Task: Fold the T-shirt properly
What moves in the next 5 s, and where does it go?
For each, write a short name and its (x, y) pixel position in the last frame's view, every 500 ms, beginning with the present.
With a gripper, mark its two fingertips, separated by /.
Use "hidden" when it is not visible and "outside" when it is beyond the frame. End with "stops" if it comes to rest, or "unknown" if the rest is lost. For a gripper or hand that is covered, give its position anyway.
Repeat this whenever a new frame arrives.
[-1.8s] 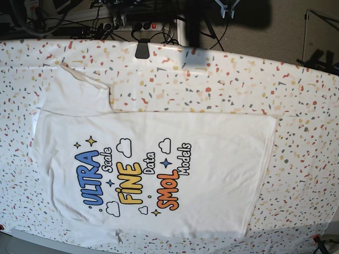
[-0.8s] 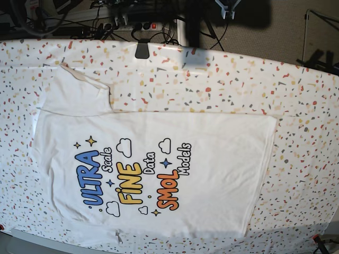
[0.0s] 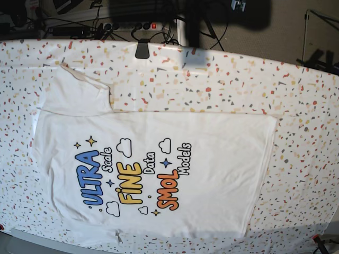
robot's left gripper: outside (265, 7)/(253, 1) (277, 63)/(267, 52) (270, 104)/(261, 92) (275, 121)/(269, 109) (270, 126)/(266, 114) (273, 136)/(269, 124) (260, 130)/(257, 118) (263, 122)/(263, 122) stops
robot's right gripper: outside outside (82, 35)/(77, 39) (77, 37)/(72, 41) (75, 39)/(69, 43) (75, 39)/(69, 43) (75, 40)/(69, 44) (73, 38)/(67, 41) (69, 39)/(64, 43) (65, 56)/(52, 70) (51, 67)/(41, 80)

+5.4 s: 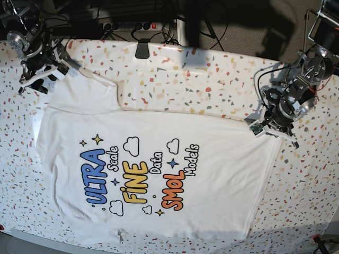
white printed T-shirt: (152, 168) (154, 168) (154, 168) (154, 168) (154, 169) (153, 166) (148, 150) (148, 129) (148, 133) (148, 136) (148, 140)
robot's left gripper: (267, 128)/(266, 128) (269, 129)/(269, 128) (269, 129)/(269, 129) (269, 129)/(269, 128) (268, 128)/(267, 127) (264, 125)/(264, 125) (262, 114)/(261, 113) (268, 81)/(267, 80) (269, 62)/(269, 62) (273, 88)/(272, 87) (268, 114)/(268, 114)
robot's right gripper: (57, 76)/(50, 90) (59, 69)/(55, 84) (74, 71)/(72, 85) (84, 72)/(80, 87) (85, 73)/(84, 74) (83, 81)/(83, 82) (63, 67)/(62, 67) (51, 47)/(51, 47) (51, 34)/(51, 34) (53, 58)/(53, 58) (53, 105)/(53, 105)

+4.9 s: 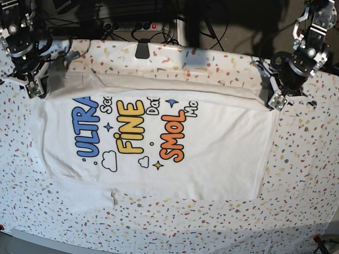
white printed T-shirt: (148, 139) (149, 143) (149, 146) (149, 147) (149, 147) (150, 146) (152, 139) (155, 119) (152, 113) stops
robot's left gripper: (270, 107)/(270, 107) (266, 123)/(265, 123) (269, 133)/(268, 132) (284, 139)/(274, 132) (268, 142)/(268, 142) (263, 129)/(263, 129) (260, 106)/(260, 106) (263, 75)/(263, 75) (261, 88)/(260, 88) (279, 139)/(269, 135) (279, 169)/(270, 168)
robot's right gripper: (50, 99)/(50, 99) (68, 120)/(68, 120) (71, 121)/(70, 121) (63, 125)/(52, 130) (63, 114)/(62, 114) (64, 109)/(63, 109) (64, 93)/(64, 93) (67, 65)/(66, 65) (51, 66)/(50, 66) (52, 95)/(39, 98) (54, 122)/(40, 124)

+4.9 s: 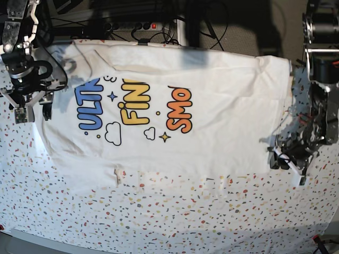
white printed T-shirt: (152, 113) (152, 113) (153, 113) (154, 113) (154, 113) (154, 113) (154, 113) (154, 113) (155, 113) (157, 108) (160, 97)
robot's left gripper: (279, 164)/(270, 163) (265, 165)/(257, 164) (259, 163)/(258, 163) (258, 162)/(257, 162) (258, 161)/(258, 161) (258, 161)/(258, 161) (258, 161)/(258, 161) (261, 170)/(261, 170) (259, 167)/(259, 167) (271, 159)/(271, 159) (273, 150)/(273, 150)
robot's right gripper: (53, 122)/(39, 125) (54, 116)/(40, 118) (53, 133)/(38, 136) (62, 167)/(51, 167) (53, 177)/(43, 176) (58, 156)/(48, 156) (61, 152)/(60, 151) (67, 170)/(66, 170) (69, 160)/(68, 161) (56, 144)/(55, 144) (37, 126)/(36, 126)

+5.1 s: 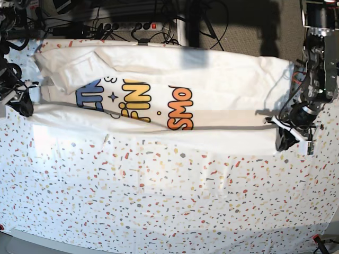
white printed T-shirt: (160, 95) (162, 84) stops
robot's left gripper: (279, 148)/(278, 148) (283, 118)/(282, 118) (293, 110)/(277, 107) (302, 112)/(287, 109) stops
robot's right gripper: (32, 122)/(31, 122) (38, 100)/(37, 101) (45, 102)/(29, 104) (54, 136)/(38, 137) (77, 134)/(62, 135) (74, 130)/(63, 130) (69, 138)/(68, 139) (71, 129)/(68, 130) (73, 135)/(60, 136) (76, 129)/(64, 129) (71, 127)/(70, 127)

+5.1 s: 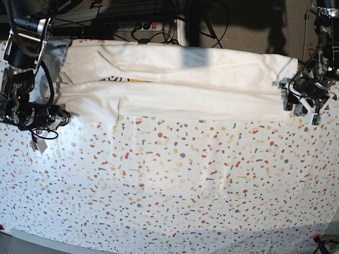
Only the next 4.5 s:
white printed T-shirt: (164, 83) (164, 83) (164, 83) (164, 82) (164, 81) (164, 81) (162, 87) (162, 90) stops
robot's left gripper: (301, 110)/(286, 107) (301, 110)/(286, 108) (301, 110)/(286, 108) (300, 111)/(285, 108) (300, 111)/(285, 108) (300, 111)/(285, 108) (300, 110)/(285, 108) (300, 108)/(285, 105) (293, 100)/(279, 98) (281, 83)/(268, 81)
robot's right gripper: (71, 128)/(70, 128) (73, 126)/(72, 127) (88, 97)/(87, 98) (99, 77)/(98, 77) (133, 55)/(132, 55) (104, 78)/(99, 82) (79, 82)/(74, 83) (73, 100)/(68, 101) stops

